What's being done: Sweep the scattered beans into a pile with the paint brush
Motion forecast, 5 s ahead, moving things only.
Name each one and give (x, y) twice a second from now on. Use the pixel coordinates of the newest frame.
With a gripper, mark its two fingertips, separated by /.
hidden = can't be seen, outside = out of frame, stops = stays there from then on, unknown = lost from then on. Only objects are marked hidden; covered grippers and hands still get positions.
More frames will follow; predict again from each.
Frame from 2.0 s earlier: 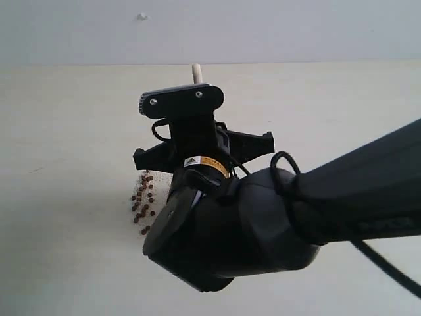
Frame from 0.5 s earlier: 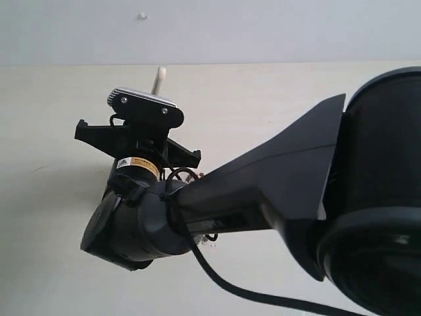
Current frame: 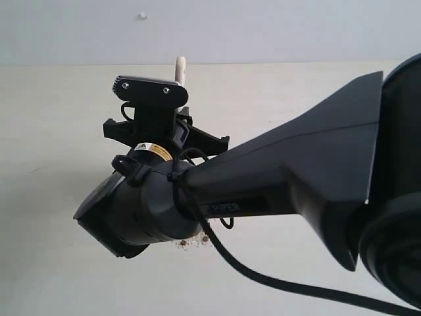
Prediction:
white paint brush: (164, 150) (139, 135) (171, 135) (153, 139) (102, 174) (145, 170) (125, 161) (137, 175) (161, 184) (178, 186) (192, 168)
brown beans with white grains: (183, 205) (183, 205) (184, 206) (184, 207) (184, 207) (186, 207) (186, 207) (186, 207) (191, 207) (195, 206) (195, 206)
robot's right gripper: (179, 110)/(187, 111) (148, 94)/(156, 96) (181, 102)/(188, 104) (189, 94)/(196, 95) (99, 138)/(108, 137) (142, 131)/(150, 129) (113, 116)/(122, 114) (136, 132)/(144, 132) (166, 136)/(173, 138) (183, 138)/(190, 140) (195, 120)/(202, 121)

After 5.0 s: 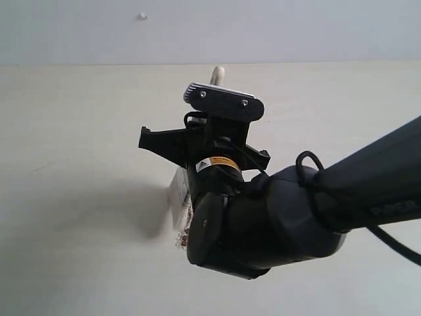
white paint brush: (192, 168) (190, 167) (188, 166) (185, 165) (154, 162) (166, 181) (187, 205) (192, 195) (192, 187) (182, 190) (189, 195)
robot's right gripper: (195, 120)/(202, 121) (174, 110)/(181, 112) (180, 121)/(187, 123) (190, 121)/(198, 122) (131, 114)/(139, 112) (141, 139)/(145, 133) (155, 197)/(157, 191) (165, 173)/(169, 168) (168, 136)/(172, 132) (149, 149)/(153, 144) (158, 169)/(162, 164)

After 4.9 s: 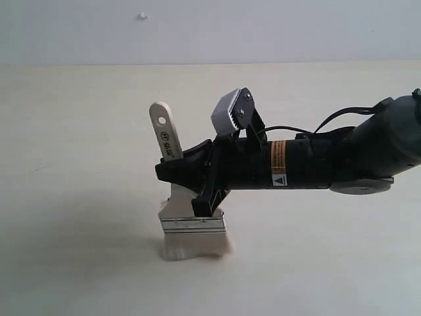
white paint brush: (187, 199) (194, 178) (184, 159) (164, 137) (141, 171) (179, 161) (197, 130) (242, 155) (233, 162) (214, 157) (205, 148)
robot's right gripper: (157, 171)/(161, 166) (167, 150)/(171, 145) (158, 132)/(162, 128) (155, 95)/(162, 95) (140, 122)/(148, 122) (180, 121)/(188, 121) (202, 92)/(210, 92) (240, 121)/(248, 120) (227, 125)/(234, 124) (212, 115)/(220, 115) (191, 105)/(199, 103)

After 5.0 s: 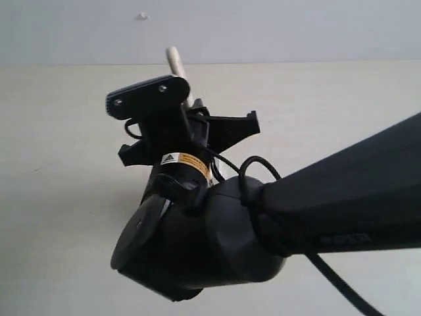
white paint brush: (205, 148) hidden (311, 123) (312, 180) (304, 208) (296, 210) (297, 212) (294, 217) stops
robot's right gripper: (191, 105)/(199, 103) (250, 107)/(257, 103) (278, 81)/(284, 79) (288, 137)/(292, 138) (274, 162)/(277, 165) (272, 170)/(275, 173) (268, 160)/(281, 173) (288, 122)/(307, 130) (337, 74)/(337, 74) (420, 95)/(420, 95) outside

